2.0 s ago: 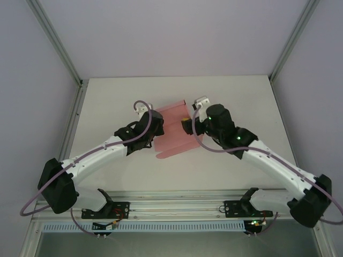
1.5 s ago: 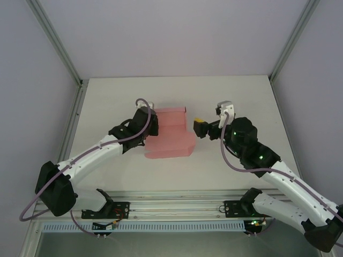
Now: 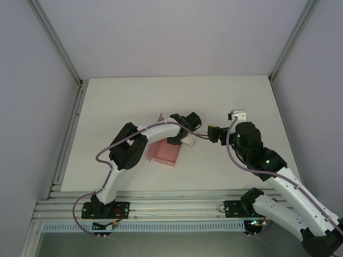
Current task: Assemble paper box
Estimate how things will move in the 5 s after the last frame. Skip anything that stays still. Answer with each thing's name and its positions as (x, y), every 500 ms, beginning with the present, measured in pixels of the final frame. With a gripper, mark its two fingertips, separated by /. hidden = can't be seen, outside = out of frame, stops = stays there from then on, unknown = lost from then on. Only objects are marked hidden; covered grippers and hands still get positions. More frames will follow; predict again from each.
pink paper box: (165, 143) (168, 143) (171, 142) (170, 142) (170, 140) (175, 128) stops
robot's left gripper: (175, 133)/(174, 137) (182, 120)/(181, 130) (150, 82)/(169, 95) (100, 130)/(120, 122) (103, 134)/(122, 126) (111, 131)/(129, 124) (129, 127)/(146, 127) (141, 113)/(155, 124) (149, 115)/(155, 127) (153, 111)/(158, 122) (157, 111)/(158, 117)
robot's right gripper: (215, 123)/(237, 121) (216, 123)/(237, 122) (199, 127)/(217, 122) (178, 128)/(188, 123) (178, 133)/(182, 132) (190, 134)/(193, 133) (190, 136)/(197, 136) (195, 118)/(212, 112) (189, 120)/(198, 107) (193, 119)/(198, 110) (195, 119)/(196, 117)

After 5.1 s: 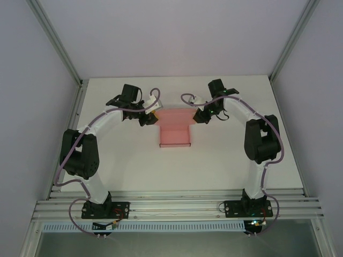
pink paper box: (175, 127) (175, 127) (173, 128) (174, 120) (173, 108) (175, 113) (176, 118) (177, 126) (177, 127) (175, 131) (174, 134)
robot's left gripper: (157, 112)/(158, 117) (157, 114)/(159, 118) (155, 116)/(156, 119) (159, 113)/(159, 113) (161, 96)/(161, 96) (163, 102)/(163, 102) (165, 111)/(165, 111) (164, 120)/(164, 120) (166, 120)/(166, 120) (164, 130)/(165, 131) (151, 136)/(162, 138)
robot's right gripper: (195, 119)/(195, 117) (194, 120)/(194, 120) (194, 123)/(194, 123) (194, 110)/(194, 110) (190, 101)/(190, 101) (191, 106)/(191, 106) (192, 114)/(192, 114) (192, 120)/(193, 120) (193, 121)/(193, 121) (193, 126)/(193, 126) (192, 128)/(192, 128)

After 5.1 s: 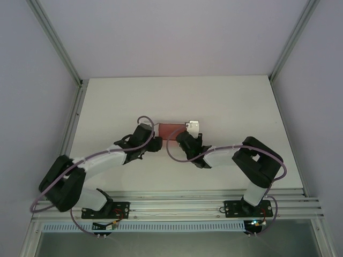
pink paper box: (173, 135) (171, 136) (169, 137) (168, 138) (168, 138) (169, 139) (169, 139) (170, 140) (170, 140) (169, 141) (168, 143)
robot's left gripper: (147, 137)/(160, 139) (132, 128)/(150, 125) (137, 129)/(154, 123) (149, 132)/(162, 129) (151, 135)/(162, 133) (153, 136)/(161, 135) (155, 137)/(162, 136) (151, 138)/(162, 137) (154, 136)/(162, 134) (155, 137)/(158, 136) (152, 139)/(153, 138)
robot's right gripper: (191, 129)/(191, 129) (190, 131)/(190, 131) (186, 134)/(186, 134) (181, 138)/(187, 136) (177, 156)/(192, 145) (187, 123)/(206, 123) (180, 131)/(191, 133) (180, 131)/(188, 133) (181, 131)/(189, 133) (181, 131)/(191, 135) (174, 135)/(183, 140)

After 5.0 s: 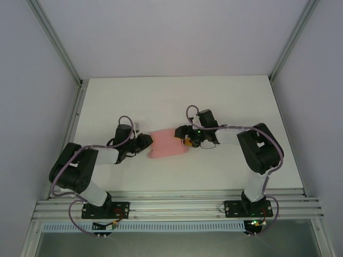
pink paper box: (168, 143) (168, 140) (172, 135) (177, 133) (177, 133) (177, 132) (177, 137) (177, 142) (178, 140) stops
robot's left gripper: (152, 139)/(153, 138) (151, 139)/(154, 138) (150, 115)/(165, 122) (169, 122)/(177, 143) (172, 127)/(177, 145) (174, 128)/(176, 136) (174, 135)/(175, 142) (174, 138)/(176, 144) (174, 136)/(176, 142) stops
robot's right gripper: (174, 135)/(183, 140) (171, 134)/(175, 138) (176, 125)/(180, 130) (186, 128)/(187, 136) (185, 126)/(186, 134) (186, 122)/(187, 135) (220, 109)/(232, 123) (212, 116)/(227, 123) (199, 124)/(212, 123) (195, 131)/(204, 127) (194, 125)/(198, 122)

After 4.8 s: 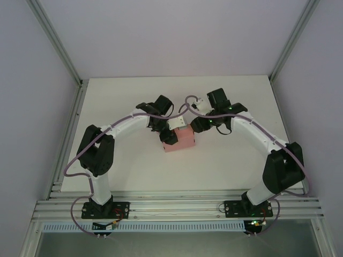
pink paper box: (178, 139) (178, 139) (177, 140) (175, 140) (175, 140) (175, 140) (174, 142) (174, 144) (174, 145) (175, 144) (173, 142)
robot's left gripper: (176, 134)/(177, 140) (176, 134)/(177, 140) (175, 135)/(177, 141) (174, 135)/(176, 141) (174, 135)/(176, 141) (174, 135)/(176, 141) (178, 123)/(184, 139) (156, 119)/(168, 134) (154, 133)/(160, 140) (157, 136)/(157, 137) (159, 131)/(159, 131)
robot's right gripper: (194, 125)/(201, 120) (194, 124)/(194, 124) (192, 125)/(192, 125) (191, 125)/(191, 125) (191, 125)/(191, 125) (191, 126)/(192, 126) (188, 129)/(188, 129) (192, 130)/(192, 130) stops

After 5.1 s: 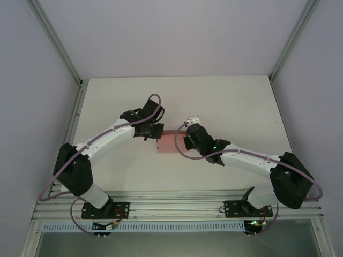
pink paper box: (173, 142) (174, 142) (172, 142) (171, 141) (170, 139) (169, 140) (168, 143) (169, 146) (168, 148) stops
robot's left gripper: (159, 131)/(159, 131) (159, 131)/(159, 131) (158, 130)/(159, 130) (158, 129)/(158, 129) (157, 127)/(157, 127) (156, 128)/(156, 128) (153, 132)/(153, 132) (153, 136)/(154, 136) (153, 140)/(153, 140) (143, 146)/(157, 147) (139, 142)/(155, 135)
robot's right gripper: (191, 131)/(191, 131) (191, 132)/(191, 132) (190, 133)/(190, 133) (190, 133)/(190, 133) (189, 133)/(189, 133) (187, 133)/(187, 133) (186, 134)/(186, 134) (186, 137)/(186, 137) stops

